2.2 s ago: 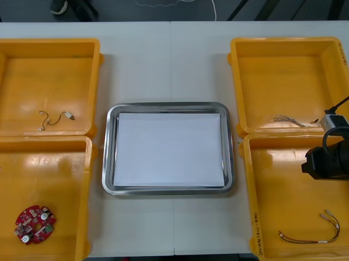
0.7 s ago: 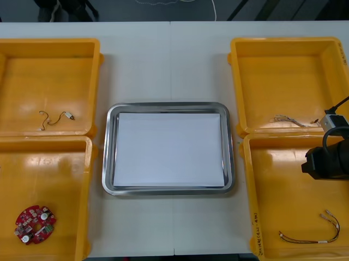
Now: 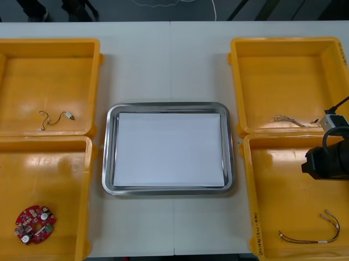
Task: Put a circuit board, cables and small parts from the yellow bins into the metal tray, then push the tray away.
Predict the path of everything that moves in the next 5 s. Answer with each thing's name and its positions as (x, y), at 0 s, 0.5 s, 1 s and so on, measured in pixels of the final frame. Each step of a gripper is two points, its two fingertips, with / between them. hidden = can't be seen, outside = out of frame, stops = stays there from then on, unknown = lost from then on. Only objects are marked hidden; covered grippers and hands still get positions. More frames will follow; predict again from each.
robot's left gripper: (1, 171)/outside (1, 171)/outside (1, 171)/outside (1, 171)/outside (0, 172)/outside outside outside (17, 185)/outside (31, 195)/(13, 211) (46, 201)/(29, 215) (49, 204)/(32, 219)
robot's right gripper: (300, 170)/(316, 171) (298, 170)/(318, 171) (298, 170)/(318, 171) (298, 170)/(318, 171) (298, 170)/(318, 171) (299, 172)/(318, 173) (317, 184)/(335, 179) (321, 199)/(338, 192) (321, 212)/(338, 206) (323, 219)/(340, 214) (327, 221)/(343, 215)

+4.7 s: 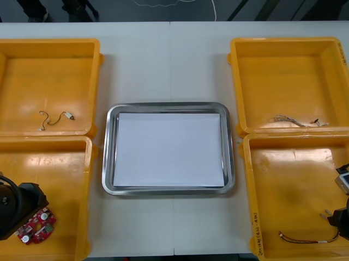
round red circuit board: (35, 225) (35, 225) (35, 225) (35, 225) (35, 225) (36, 225) (36, 225) (36, 225) (33, 222) (28, 211) (28, 204)
long red, black and yellow cable: (316, 233) (316, 233) (316, 233) (316, 233) (316, 232) (315, 231) (313, 226) (309, 206) (304, 188) (300, 190) (298, 190)
robot's left gripper: (47, 202)/(30, 217) (52, 203)/(35, 217) (55, 202)/(38, 215) (55, 202)/(38, 215) (58, 204)/(41, 216) (54, 210)/(43, 218) (55, 211)/(44, 218) (52, 213)/(47, 217) (49, 215)/(43, 218) (41, 200)/(35, 204) (43, 192)/(38, 195)
robot's right gripper: (325, 220)/(342, 215) (324, 222)/(341, 217) (321, 225)/(337, 221) (319, 227)/(335, 222) (318, 226)/(334, 222) (324, 224)/(325, 224) (327, 220)/(328, 220) (321, 190)/(322, 190) (315, 175)/(316, 175) (313, 179)/(314, 178) (306, 181)/(319, 178)

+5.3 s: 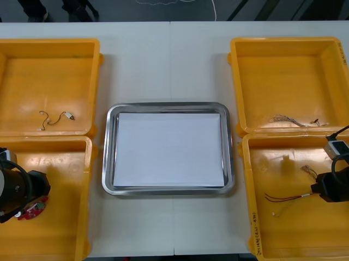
round red circuit board: (29, 201) (29, 201) (29, 201) (29, 201) hidden (29, 201) (30, 200) (31, 199) (15, 200) hidden hidden
long red, black and yellow cable: (298, 190) (298, 190) (298, 190) (298, 190) (298, 190) (298, 192) (296, 190) (295, 189) (287, 185) (271, 180) (264, 179)
robot's left gripper: (45, 191)/(36, 195) (43, 188)/(25, 198) (42, 188)/(23, 198) (51, 196)/(33, 205) (54, 196)/(36, 205) (54, 197)/(36, 206) (51, 198)/(39, 204) (48, 201)/(46, 202) (36, 204)/(34, 205) outside (8, 168)/(5, 169)
robot's right gripper: (308, 189)/(322, 188) (306, 182)/(321, 189) (303, 179)/(315, 191) (302, 185)/(312, 198) (294, 191)/(304, 204) (298, 196)/(301, 200) (299, 198)/(299, 198) (299, 190)/(300, 190) (293, 185)/(294, 185) (277, 176)/(278, 176) (267, 174)/(268, 174)

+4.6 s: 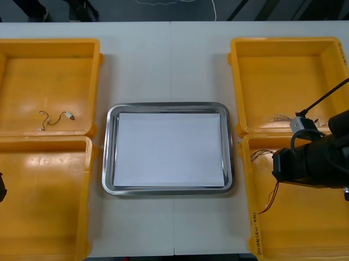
round red circuit board: hidden hidden (7, 126) (29, 122) (56, 128) (86, 139) (115, 148) (128, 154) hidden hidden hidden
long red, black and yellow cable: (268, 179) (263, 179) (258, 179) (257, 180) (258, 182) stops
robot's left gripper: outside (12, 162)/(9, 163) (19, 139)/(17, 139) (40, 132)/(38, 132) (74, 136)/(72, 136) (99, 156)/(96, 157) (129, 160)/(127, 160) (139, 165)/(137, 166) (137, 168)/(135, 168) (142, 174)/(140, 174) (145, 175)/(137, 175)
robot's right gripper: (273, 175)/(273, 175) (267, 174)/(267, 174) (260, 172)/(260, 172) (258, 174)/(258, 174) (260, 175)/(261, 175) (261, 176)/(262, 176) stops

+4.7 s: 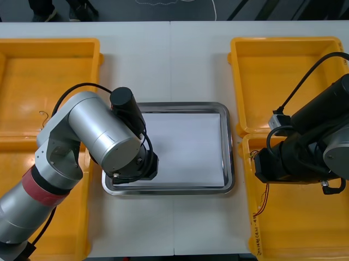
long red, black and yellow cable: (261, 182) (260, 181) (259, 180) (258, 177) (252, 167) (233, 158) (208, 156) (189, 157) (185, 160) (188, 164) (189, 168)
robot's left gripper: (143, 175)/(141, 175) (150, 175)/(132, 174) (146, 173)/(128, 172) (138, 150)/(120, 149) (103, 117)/(84, 117) (56, 89)/(36, 93) (33, 89)/(12, 90) (24, 98)/(5, 98) (42, 92)/(26, 92) (42, 105)/(27, 105) (54, 112)/(41, 112)
robot's right gripper: (263, 176)/(263, 176) (263, 176)/(263, 176) (262, 175)/(263, 175) (258, 171)/(258, 171) (252, 162)/(252, 161) (235, 154)/(235, 154) (209, 153)/(209, 153) (189, 154)/(189, 153) (183, 157)/(183, 157) (184, 162)/(184, 162) (182, 167)/(182, 166)

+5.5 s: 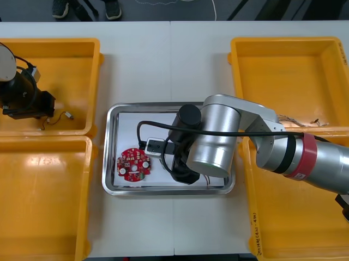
short wire with small connector: (44, 120) (40, 114) (35, 109) (31, 103) (35, 104) (36, 104) (36, 104) (35, 105) (34, 106) (32, 108) (29, 109)
robot's left gripper: (54, 114)/(44, 115) (49, 114)/(49, 114) (41, 95)/(41, 95) (36, 93)/(36, 93) (46, 94)/(30, 95) (48, 94)/(30, 96) (40, 97)/(23, 99) (49, 107)/(33, 109) (49, 109)/(33, 110) (39, 108)/(36, 108) (37, 108)/(34, 108)
robot's right gripper: (177, 173)/(180, 157) (180, 173)/(183, 156) (185, 163)/(189, 147) (204, 144)/(216, 131) (237, 124)/(250, 113) (259, 102)/(276, 95) (273, 91)/(290, 88) (283, 91)/(300, 90) (290, 92)/(308, 96) (282, 91)/(295, 101) (279, 99)/(289, 112)

